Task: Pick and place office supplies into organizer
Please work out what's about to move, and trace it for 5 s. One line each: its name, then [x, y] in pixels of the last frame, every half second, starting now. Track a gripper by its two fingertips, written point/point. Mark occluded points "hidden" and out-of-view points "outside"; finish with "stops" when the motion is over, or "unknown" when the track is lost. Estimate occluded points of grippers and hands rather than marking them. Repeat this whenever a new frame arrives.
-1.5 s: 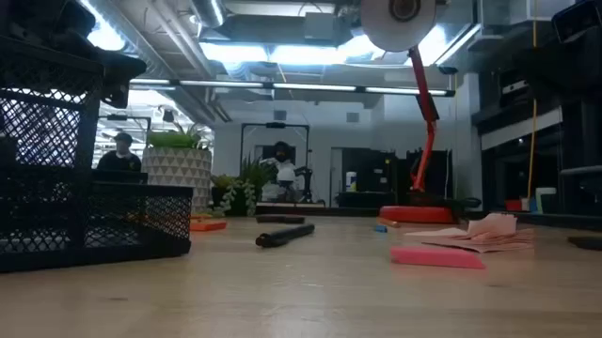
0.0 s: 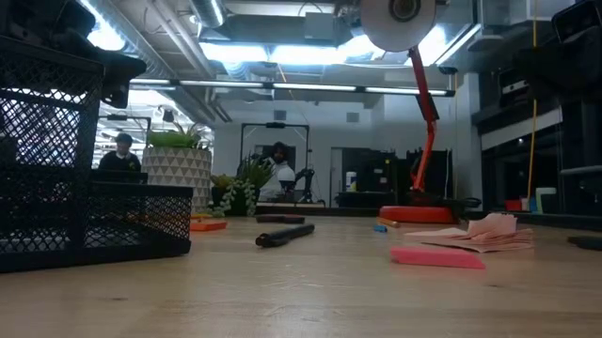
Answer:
robot's left gripper: [143, 68]/[143, 68] [143, 68]/[143, 68] [143, 68]/[143, 68] [144, 68]/[143, 68] [144, 68]/[143, 68] [144, 68]/[143, 68] [145, 68]/[145, 68] [145, 68]/[145, 68] [156, 76]/[156, 76] [168, 97]/[168, 97] [181, 80]/[181, 79]
robot's right gripper: [521, 53]/[518, 54] [521, 53]/[518, 54] [522, 53]/[518, 54] [522, 53]/[518, 54] [521, 53]/[518, 54] [521, 53]/[518, 54] [521, 53]/[518, 54] [521, 52]/[518, 54] [500, 66]/[497, 67] [485, 66]/[485, 66] [483, 51]/[483, 51]

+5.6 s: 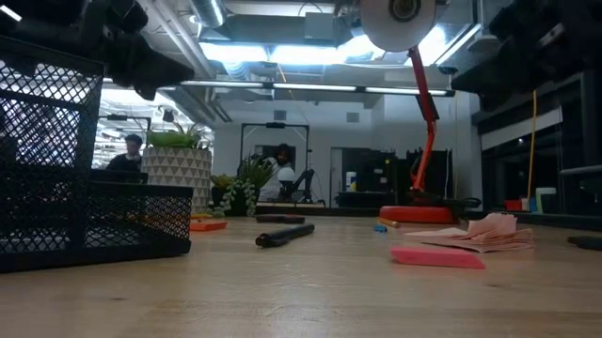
robot's left gripper: [194, 77]/[194, 77] [193, 89]/[193, 89] [193, 89]/[193, 89] [195, 89]/[195, 89] [197, 84]/[197, 84] [200, 70]/[200, 70] stops
robot's right gripper: [454, 82]/[454, 82] [452, 84]/[452, 84] [478, 98]/[478, 98] [534, 95]/[534, 95] [600, 73]/[600, 73] outside outside outside outside outside outside

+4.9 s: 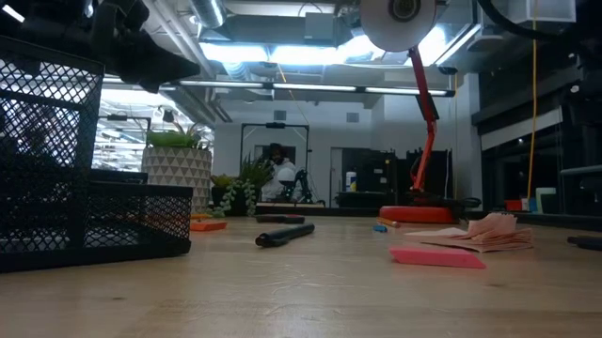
black pen: [594, 243] [591, 245] [594, 246] [554, 143] [503, 74] [437, 56] [357, 30] [304, 10] [290, 11] [225, 219] [206, 216]
robot's left gripper: [200, 70]/[200, 70] [200, 70]/[200, 70] [198, 75]/[198, 75] [199, 75]/[199, 74] [207, 56]/[203, 51] [237, 40]/[228, 27] [254, 15]/[240, 3] outside outside [290, 4]/outside [277, 48]/[267, 39]
robot's right gripper: outside outside outside outside [510, 80]/[511, 81] [441, 67]/[442, 68] [353, 13]/[353, 15] outside [286, 0]/[286, 2] [286, 5]/[286, 5] [291, 23]/[291, 23]

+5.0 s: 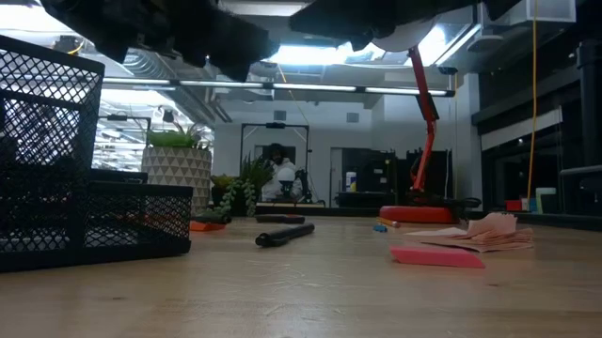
black pen: [206, 216] [217, 218] [213, 218] [216, 218] [218, 218] [219, 219] [221, 219] [224, 219] [226, 219] [221, 193] [229, 90]
robot's left gripper: [277, 48]/[267, 39] [241, 100]/[233, 96] [223, 155]/[213, 155] [219, 205]/[205, 207] [226, 208]/[213, 211] [220, 215]/[207, 218] [212, 210]/[199, 213] [211, 212]/[198, 215] [204, 225]/[193, 227] [208, 204]/[205, 204] [223, 102]/[221, 102]
robot's right gripper: [291, 23]/[291, 23] [337, 46]/[337, 46] [356, 59]/[356, 59] [357, 65]/[357, 65] [357, 66]/[357, 66] [358, 68]/[358, 68] [357, 73]/[357, 73] stops

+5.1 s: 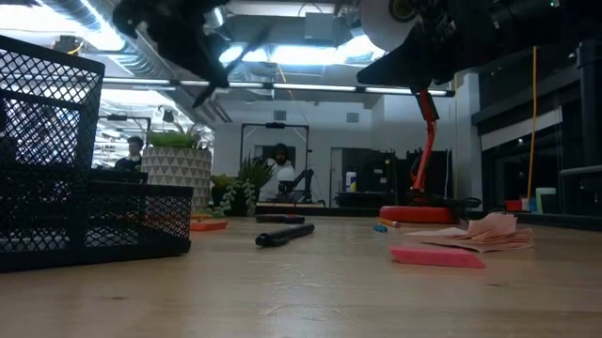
black pen: [231, 67] [187, 36] [124, 27] [75, 23] [47, 23] [29, 37] [27, 73] [32, 118] [38, 127] [43, 127] [49, 127]
robot's left gripper: [224, 83]/[222, 83] [192, 47]/[189, 45] [148, 18]/[143, 15] outside outside [45, 4]/outside [41, 51]/[30, 47] [50, 67]/[17, 57] [54, 61]/[20, 51] outside [171, 70]/[170, 70]
robot's right gripper: [358, 76]/[358, 76] [358, 76]/[358, 76] [355, 66]/[355, 66] [354, 61]/[354, 61] [338, 83]/[338, 83] [329, 76]/[329, 76] [325, 61]/[325, 61] [325, 61]/[325, 61] [325, 61]/[325, 61] [325, 57]/[325, 57] [325, 54]/[325, 54]

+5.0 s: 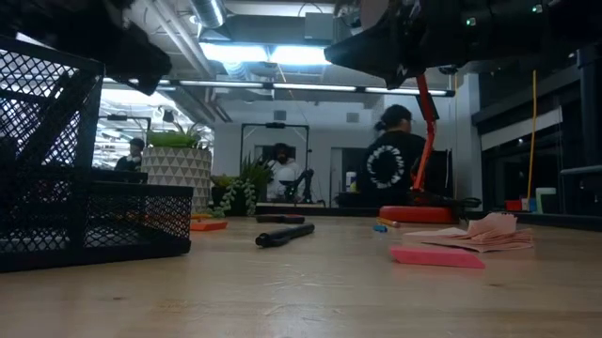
robot's left gripper: [171, 70]/[170, 70] [218, 108]/[218, 108] [212, 142]/[212, 142] [224, 139]/[223, 138] [212, 184]/[209, 186] [202, 198]/[198, 201] [198, 217]/[193, 221] [199, 223]/[193, 226] stops
robot's right gripper: [325, 54]/[325, 54] [315, 83]/[315, 84] [320, 103]/[320, 103] [326, 123]/[326, 123] [327, 122]/[327, 122] [329, 124]/[329, 124] stops

